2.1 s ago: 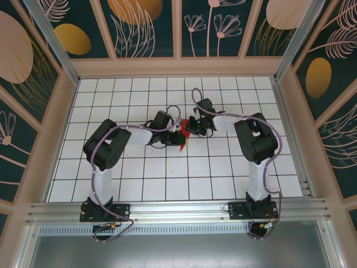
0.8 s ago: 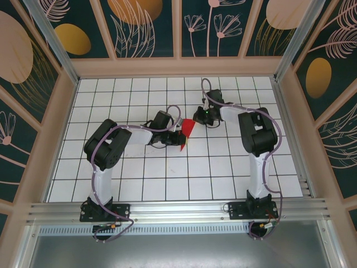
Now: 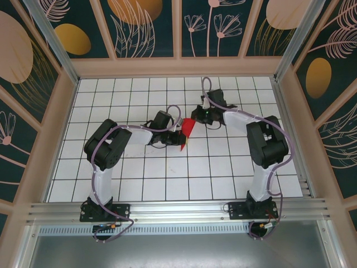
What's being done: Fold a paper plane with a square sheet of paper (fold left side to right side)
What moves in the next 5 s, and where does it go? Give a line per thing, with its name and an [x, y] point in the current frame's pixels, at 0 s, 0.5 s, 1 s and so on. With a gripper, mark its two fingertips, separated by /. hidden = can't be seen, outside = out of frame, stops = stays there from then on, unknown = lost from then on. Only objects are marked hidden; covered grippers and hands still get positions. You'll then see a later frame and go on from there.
robot's left gripper: [186, 142]/[186, 142] [185, 142]/[186, 142] [187, 143]/[188, 143] [188, 148]/[189, 148] [188, 146]/[191, 146] [186, 144]/[189, 144] [186, 146]/[188, 146] [184, 148]/[187, 148] [181, 151]/[183, 152] [179, 152]/[180, 152] [185, 143]/[186, 143]
robot's right gripper: [192, 117]/[192, 117] [189, 128]/[189, 128] stops

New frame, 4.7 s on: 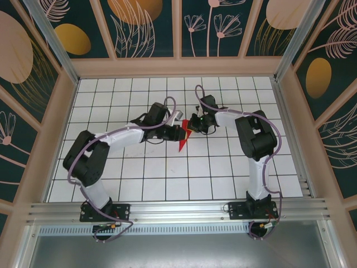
red paper plane: [186, 131] [186, 131] [187, 130] [187, 130] [187, 130] [186, 132] [189, 133] [196, 133] [198, 133] [199, 133] [198, 127]
robot's left gripper: [185, 137]/[186, 137] [183, 146]/[184, 145] [183, 147]/[184, 147] [183, 147]/[184, 147] [183, 147]/[183, 147] [179, 142]/[186, 142] [160, 120]/[171, 119] [158, 121]/[169, 121] [154, 121]/[169, 120] [153, 120]/[168, 119] [151, 120]/[168, 119]
robot's right gripper: [188, 129]/[189, 129] [188, 128]/[188, 128] [186, 132]/[187, 132] [186, 133]/[187, 133] [199, 120]/[199, 120] [204, 114]/[211, 117] [185, 130]/[195, 134] [201, 134]/[201, 134] [208, 125]/[218, 128] [195, 138]/[204, 140] [198, 138]/[199, 138]

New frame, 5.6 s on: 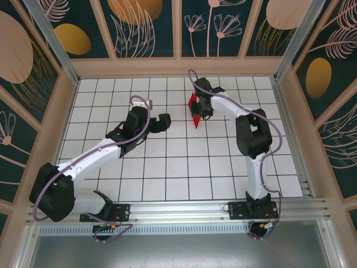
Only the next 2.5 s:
robot's left gripper: [150, 119]/[167, 117] [149, 119]/[167, 117] [139, 113]/[157, 109] [91, 123]/[111, 113] [86, 135]/[106, 127] [92, 128]/[112, 123]
robot's right gripper: [196, 114]/[197, 114] [195, 118]/[199, 118] [198, 107]/[209, 106] [239, 115]/[258, 121] [242, 123]/[261, 128] [242, 121]/[260, 124]

